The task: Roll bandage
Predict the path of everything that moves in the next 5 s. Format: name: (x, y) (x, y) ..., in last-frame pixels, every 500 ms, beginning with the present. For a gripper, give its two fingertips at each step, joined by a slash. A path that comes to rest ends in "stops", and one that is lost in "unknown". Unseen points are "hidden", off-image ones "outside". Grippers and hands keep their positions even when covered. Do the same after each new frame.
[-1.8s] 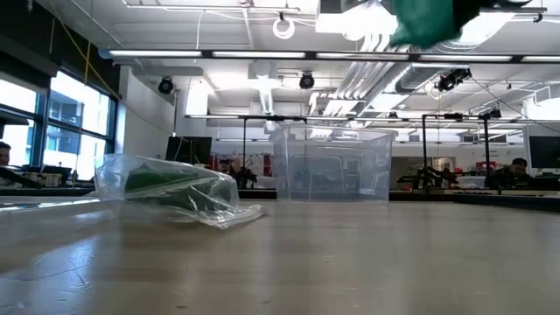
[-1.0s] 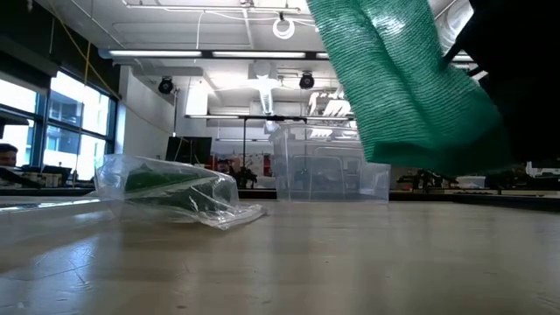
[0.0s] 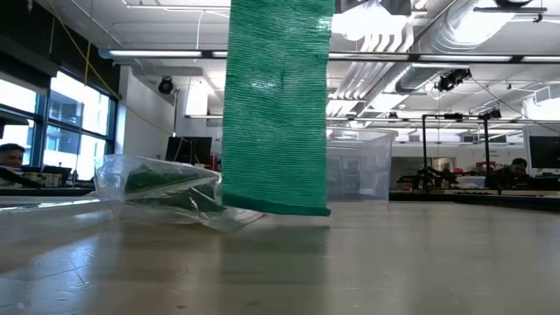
green bandage: (276, 107) (276, 110) (277, 112) (282, 112) (281, 111) (280, 111) (284, 110) (306, 111) (325, 112) (346, 112) (364, 114)

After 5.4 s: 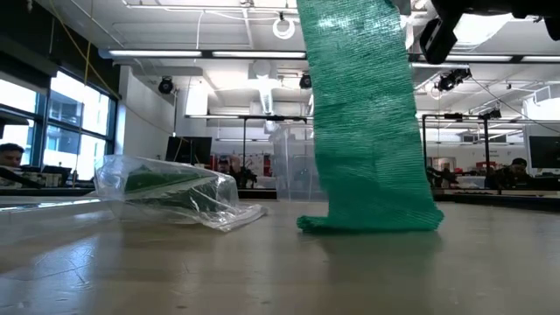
green bandage: (365, 118) (376, 105) (382, 108) (356, 114) (312, 114) (289, 95) (310, 104) (312, 118) (289, 118) (265, 118) (306, 117)
robot's left gripper: outside outside outside outside outside outside outside outside (285, 2)/(286, 1) (271, 19)/(272, 18) (264, 30)/(265, 29)
robot's right gripper: outside outside outside outside outside/(402, 1) (478, 14)/(445, 40) outside/(545, 76) outside (520, 120)/(473, 117) (400, 221)/(371, 207) (398, 249)/(397, 249)

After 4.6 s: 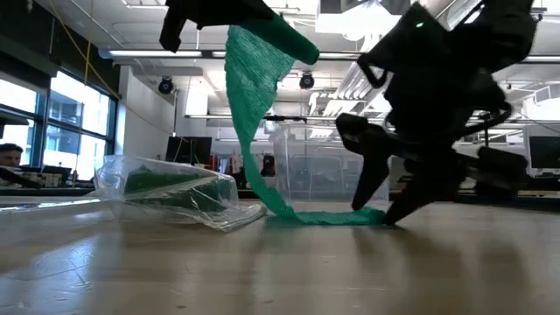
green bandage: (261, 118) (317, 117) (374, 117) (385, 106) (385, 73) (396, 92) (426, 159) (424, 178) (412, 161) (426, 136) (382, 157)
robot's left gripper: (271, 18)/(272, 17) (264, 34)/(265, 34) (242, 69)/(243, 68) (214, 58)/(214, 57) (204, 35)/(204, 34) (231, 38)/(231, 37) (312, 134)/(313, 134) (327, 189)/(327, 189) (325, 209)/(332, 202) (306, 159)/(311, 157) (291, 154)/(292, 153)
robot's right gripper: (384, 234)/(357, 220) (462, 255)/(461, 255) outside outside outside outside outside (439, 82)/(439, 82) (439, 75)/(439, 75) outside outside

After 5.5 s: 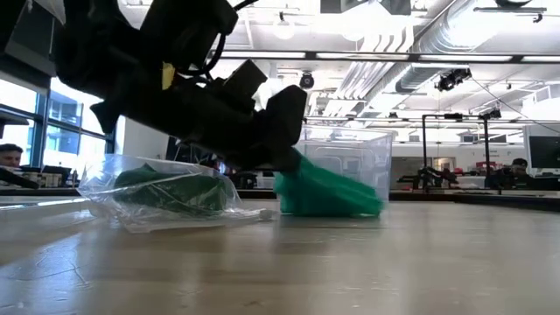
green bandage: (324, 189) (328, 188) (356, 198) (394, 211) (398, 206) (407, 196) (411, 195) (419, 186) (408, 208) (403, 218) (408, 221)
robot's left gripper: (300, 164)/(301, 164) (309, 152)/(310, 152) (306, 151)/(306, 151) (306, 149)/(306, 149) (310, 147)/(310, 147) (308, 151)/(308, 151) (306, 155)/(306, 155) (307, 155)/(308, 155) (308, 155)/(308, 155) (311, 158)/(311, 158) (295, 176)/(308, 179)
robot's right gripper: outside (465, 113)/(432, 118) (376, 237)/(369, 234) outside outside/(525, 231) outside outside outside outside outside/(541, 103) (427, 125)/(413, 128)

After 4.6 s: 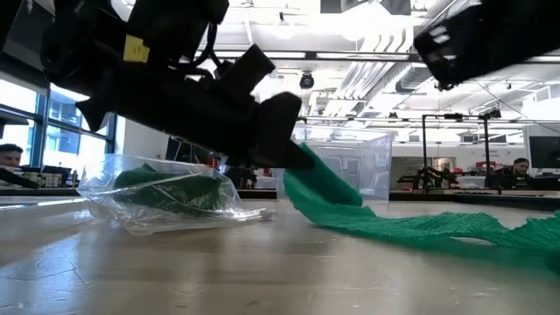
green bandage: (403, 219) (410, 222) (411, 225) (411, 227) (412, 227) (417, 224) (417, 223) (412, 223) (415, 222) (418, 220) (411, 210)
robot's left gripper: (309, 163)/(309, 163) (293, 172)/(309, 176) (269, 177)/(289, 178) (293, 162)/(308, 158) (318, 173)/(319, 173) (311, 199)/(311, 199) (321, 137)/(321, 137) (332, 108)/(334, 107) (345, 181)/(356, 181) (330, 200)/(340, 205) (320, 186)/(321, 187)
robot's right gripper: (484, 76)/(457, 85) (432, 133)/(418, 136) (415, 189)/(403, 189) (428, 230)/(414, 227) (424, 230)/(411, 227) (426, 230)/(412, 227) (429, 232)/(415, 229) (402, 207)/(394, 206) (405, 207)/(396, 207) (418, 210)/(407, 210) (492, 274)/(490, 274)

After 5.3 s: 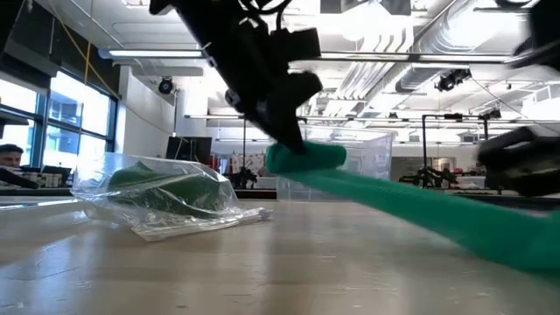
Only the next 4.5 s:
green bandage: (398, 198) (399, 188) (403, 208) (402, 207) (400, 196) (411, 179) (414, 177) (425, 165) (440, 132) (442, 109)
robot's left gripper: (298, 150)/(299, 150) (322, 146)/(323, 146) (313, 170)/(313, 170) (313, 174)/(315, 174) (340, 160)/(341, 158) (377, 113)/(378, 109) (382, 103)/(384, 99) (367, 125)/(374, 97) (379, 80)/(399, 58) (382, 66)/(393, 56)
robot's right gripper: outside outside outside outside (555, 149)/(504, 148) (425, 112)/(403, 90) (414, 124)/(396, 106) (434, 138)/(432, 137) (429, 77)/(429, 77) (425, 40)/(424, 41)

